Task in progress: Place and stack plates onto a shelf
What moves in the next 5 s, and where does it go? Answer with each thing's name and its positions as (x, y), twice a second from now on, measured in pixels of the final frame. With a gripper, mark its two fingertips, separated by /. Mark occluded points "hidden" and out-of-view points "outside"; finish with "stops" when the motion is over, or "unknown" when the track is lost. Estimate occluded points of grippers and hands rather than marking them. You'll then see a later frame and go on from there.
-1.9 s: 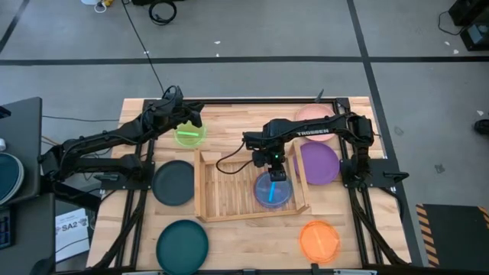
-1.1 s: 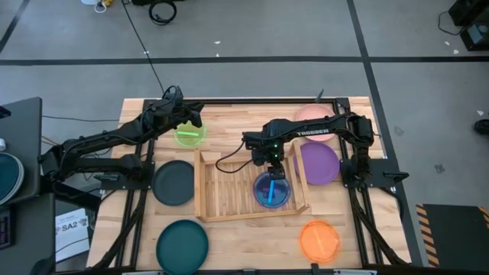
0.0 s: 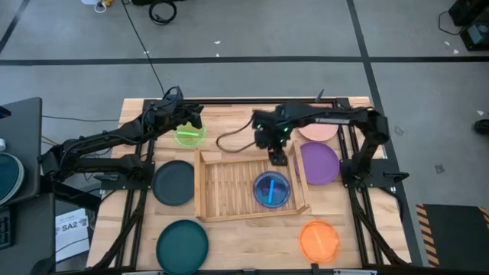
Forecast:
pink plate: (316, 122) (316, 122) (316, 122) (316, 122) (316, 122) (316, 122) (316, 122) (317, 122) (317, 120) (305, 107) (285, 92)
robot's right gripper: (271, 160)/(269, 151) (286, 116)/(288, 106) (301, 116)/(306, 109) (300, 130)/(305, 123) (297, 132)/(302, 126) (301, 136)/(306, 130) (303, 135)/(305, 131) (304, 133)/(304, 133) (304, 133)/(304, 133) (296, 123)/(296, 122) (280, 106)/(280, 106)

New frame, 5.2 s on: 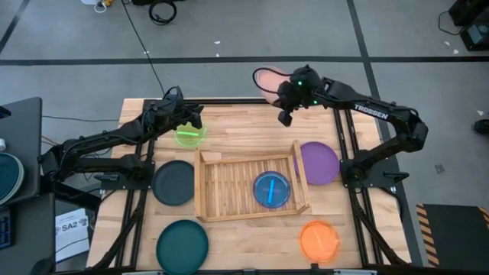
pink plate: (275, 86) (259, 98) (253, 114) (250, 123) (246, 132) (244, 137) (243, 137) (242, 136) (241, 135) (239, 136) (235, 147)
robot's left gripper: (200, 104)/(204, 106) (202, 105)/(206, 107) (213, 107)/(214, 113) (215, 100)/(217, 104) (224, 91)/(228, 94) (226, 110)/(230, 112) (227, 115)/(231, 118) (224, 118)/(228, 121) (225, 121)/(227, 123) stops
robot's right gripper: (272, 104)/(273, 104) (261, 119)/(261, 119) (262, 138)/(262, 137) (261, 146)/(261, 146) (258, 156)/(258, 155) (257, 160)/(257, 159) (257, 159)/(257, 159) (255, 159)/(255, 158) (255, 157)/(255, 156) (252, 157)/(251, 155) (253, 159)/(250, 152)

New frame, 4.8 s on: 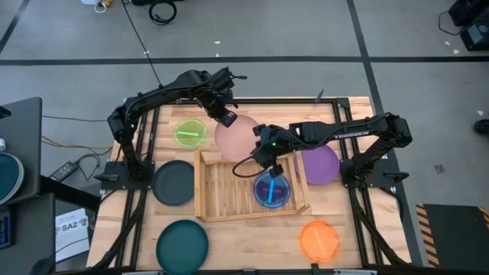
pink plate: (238, 138) (231, 160) (228, 177) (228, 186) stops
robot's left gripper: (226, 122)/(226, 122) (226, 134)/(226, 135) (228, 156)/(228, 157) (229, 163)/(229, 163) (231, 165)/(231, 165) (232, 169)/(232, 170) (232, 166)/(232, 168) (232, 162)/(232, 168) stops
robot's right gripper: (252, 158)/(251, 154) (259, 154)/(257, 146) (280, 135)/(280, 127) (289, 124)/(290, 115) (291, 121)/(292, 113) (291, 122)/(292, 114) (292, 122)/(292, 114) (300, 119)/(301, 112) (310, 125)/(311, 119) (314, 137)/(316, 132) (310, 143)/(311, 138)

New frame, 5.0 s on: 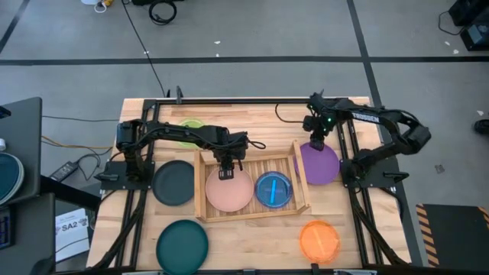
purple plate: (316, 163) (316, 163) (311, 163) (312, 159) (312, 146) (302, 123) (293, 100) (285, 95) (278, 92) (276, 91) (273, 90)
robot's left gripper: (232, 162)/(232, 168) (232, 162)/(232, 168) (232, 162)/(232, 168) (232, 162)/(232, 168) (234, 158)/(235, 165) (245, 135)/(246, 141) (242, 101)/(246, 107) (245, 88)/(250, 93) (249, 88)/(254, 94) stops
robot's right gripper: (310, 143)/(311, 138) (311, 146)/(312, 141) (311, 145)/(311, 144) (314, 141)/(314, 141) (321, 129)/(322, 128) (320, 111)/(321, 111) (311, 91)/(312, 91) (299, 88)/(299, 88) (299, 86)/(300, 86) (295, 86)/(295, 86) (295, 86)/(295, 85)

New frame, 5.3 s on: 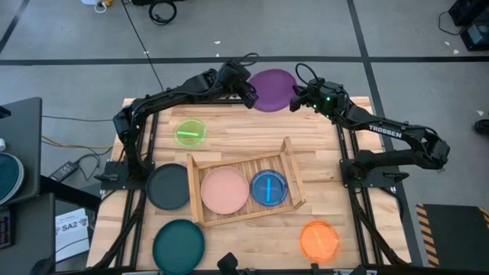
purple plate: (272, 90) (264, 101) (256, 111) (243, 133) (231, 167) (223, 188) (224, 189) (225, 187) (225, 194) stops
robot's left gripper: (251, 87)/(252, 88) (252, 86)/(253, 87) (246, 91)/(246, 92) (229, 118)/(230, 119) (223, 146)/(223, 147) (220, 168)/(220, 169) (222, 168)/(222, 169) (223, 165)/(222, 167) (223, 166)/(223, 169) (223, 163)/(222, 169) (218, 155)/(217, 161)
robot's right gripper: (294, 85)/(295, 85) (290, 88)/(292, 87) (282, 98)/(287, 93) (292, 99)/(297, 92) (295, 101)/(301, 96) stops

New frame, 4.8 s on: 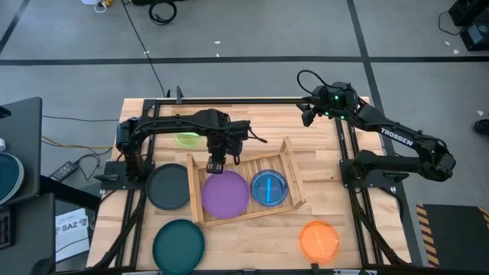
robot's left gripper: (222, 158)/(221, 164) (210, 153)/(209, 160) (180, 161)/(181, 167) (180, 161)/(182, 167) (194, 145)/(197, 151) (188, 137)/(191, 143) (182, 122)/(186, 126) (175, 113)/(180, 116) (174, 117)/(179, 119) (177, 117)/(182, 119) (179, 116)/(184, 118)

